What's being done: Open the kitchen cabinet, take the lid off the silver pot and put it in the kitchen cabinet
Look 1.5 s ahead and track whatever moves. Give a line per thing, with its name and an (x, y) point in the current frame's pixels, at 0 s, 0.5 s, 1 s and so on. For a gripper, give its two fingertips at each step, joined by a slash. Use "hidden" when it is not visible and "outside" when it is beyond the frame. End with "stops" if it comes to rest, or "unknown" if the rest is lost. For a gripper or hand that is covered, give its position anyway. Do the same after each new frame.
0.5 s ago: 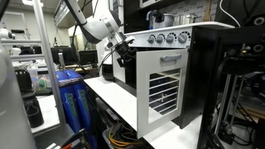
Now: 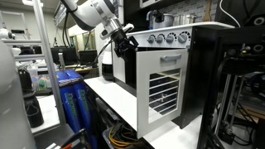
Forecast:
gripper: (127, 62)/(138, 55) (129, 52)/(139, 45) (126, 44)/(136, 40) (124, 40)/(134, 36)

